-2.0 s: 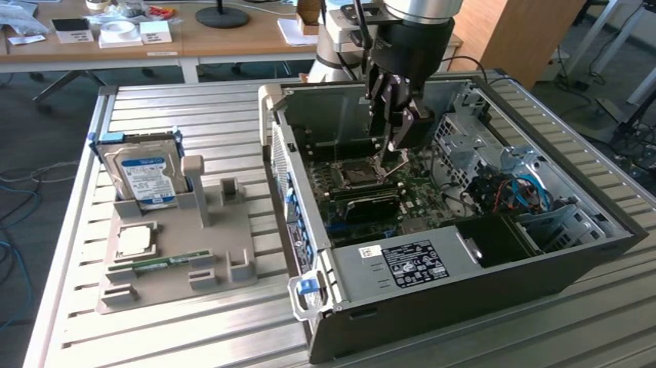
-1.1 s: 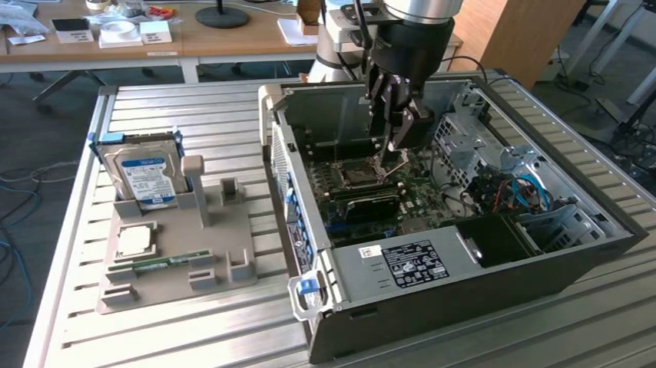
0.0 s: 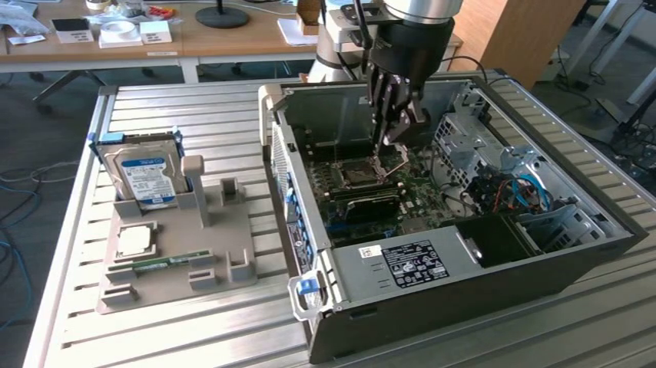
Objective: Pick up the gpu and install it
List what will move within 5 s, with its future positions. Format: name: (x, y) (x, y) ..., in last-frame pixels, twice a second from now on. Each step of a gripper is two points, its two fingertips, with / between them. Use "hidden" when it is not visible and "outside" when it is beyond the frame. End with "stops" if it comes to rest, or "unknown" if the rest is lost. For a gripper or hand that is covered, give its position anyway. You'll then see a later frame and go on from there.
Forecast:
gripper: (378, 142)/(385, 156) (380, 148)/(382, 150) (381, 149)/(381, 149) (381, 149)/(381, 149) (380, 151)/(380, 151) (379, 154)/(380, 154) (378, 152)/(378, 152) (377, 154)/(377, 154) (376, 157)/(376, 158) stops

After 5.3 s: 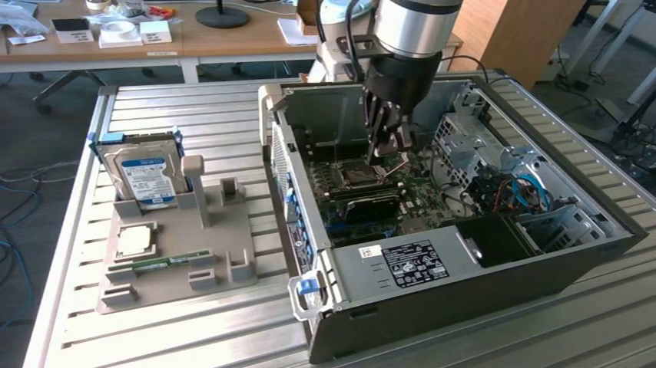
gripper: (375, 163)/(375, 163) (374, 166)/(374, 166) (373, 170)/(373, 170) (373, 170)/(373, 171) (372, 173)/(372, 173) (372, 174)/(372, 174) (371, 176)/(371, 177) (370, 179)/(371, 179) (370, 181)/(370, 181) stops

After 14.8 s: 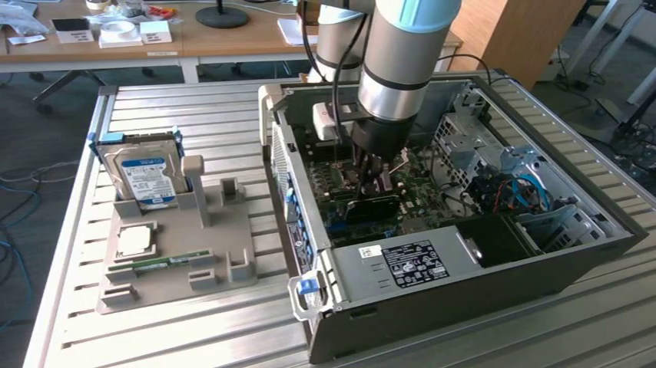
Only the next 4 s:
gripper: (363, 197)/(363, 197) (363, 197)/(363, 197) (363, 197)/(363, 198) (363, 197)/(363, 198) (363, 197)/(363, 197) (364, 193)/(364, 193) (366, 187)/(366, 187) (368, 178)/(368, 178) (370, 169)/(370, 170)

